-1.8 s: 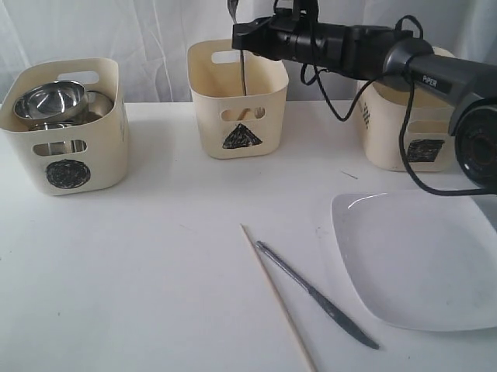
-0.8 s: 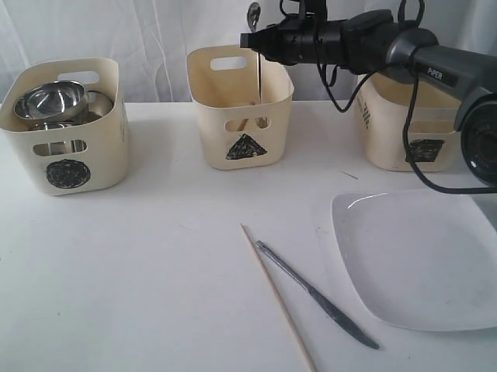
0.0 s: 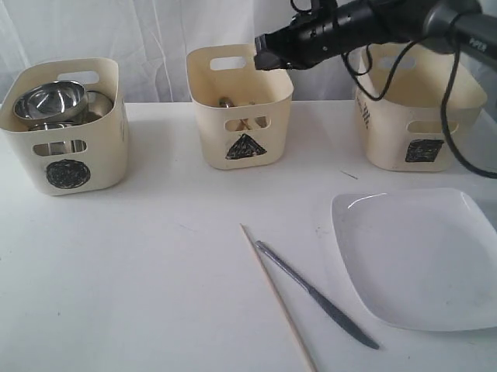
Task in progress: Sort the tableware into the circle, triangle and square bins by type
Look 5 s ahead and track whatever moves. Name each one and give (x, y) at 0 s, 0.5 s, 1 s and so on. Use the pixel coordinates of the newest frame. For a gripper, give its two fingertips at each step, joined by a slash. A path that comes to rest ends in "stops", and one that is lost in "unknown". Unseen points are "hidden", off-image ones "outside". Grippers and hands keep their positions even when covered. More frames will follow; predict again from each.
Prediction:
wooden chopstick: (280, 300) (280, 300) (280, 300) (282, 299) (292, 294) (248, 192) (209, 76) (248, 14) (248, 68) (244, 118) (244, 118)
metal table knife: (317, 295) (317, 295) (317, 295) (317, 295) (327, 282) (329, 282) (328, 287) stops
robot's right gripper: (257, 68)/(262, 68) (257, 213)/(257, 213) (250, 254)/(260, 249) (248, 273)/(264, 266) (264, 267)/(274, 262) (208, 240)/(212, 239) (212, 51)/(215, 52) outside (243, 41)/(261, 45) (230, 28)/(233, 28) (299, 224)/(299, 224)

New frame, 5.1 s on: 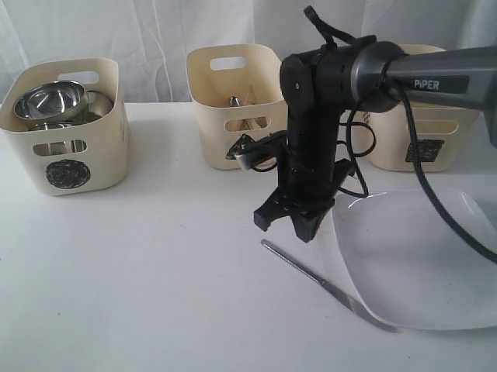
metal table knife: (328, 287) (328, 287) (328, 287) (328, 288) (327, 289) (310, 263) (289, 230) (270, 157) (252, 74) (251, 31) (255, 38)
robot's right gripper: (305, 236)/(305, 236) (286, 230)/(301, 220) (317, 270)/(334, 259) (296, 281)/(312, 270) (300, 285)/(314, 274) (302, 279)/(308, 275) (276, 228)/(283, 225) (244, 115)/(250, 118) (245, 35)/(248, 41) (250, 16)/(253, 21) (256, 23)/(260, 26)

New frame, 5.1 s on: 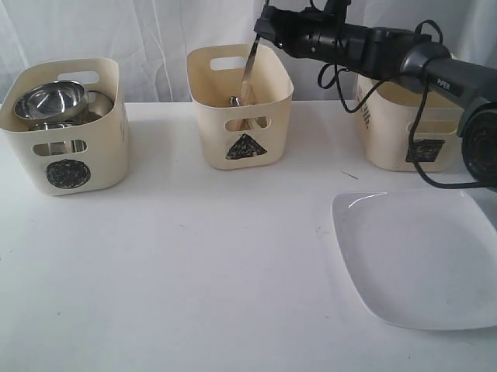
white square plate: (423, 259) (423, 259) (423, 259) (423, 259) (423, 259) (403, 252) (373, 244) (382, 174) (399, 53) hidden (447, 34)
robot's right gripper: (252, 27)/(257, 30) (261, 28)/(263, 30) outside outside outside (486, 303)/(494, 312) (458, 268)/(460, 270) (459, 223)/(460, 226) outside outside outside

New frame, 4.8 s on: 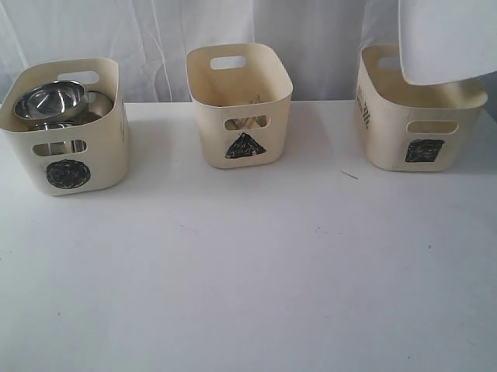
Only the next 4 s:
white square plate: (461, 19) (426, 56) (426, 65) (426, 75) (426, 81) stops
cream bin with square mark: (419, 109) (408, 105) stops
robot's right gripper: outside (495, 60)/outside (468, 11)/(471, 14) outside outside outside outside stops

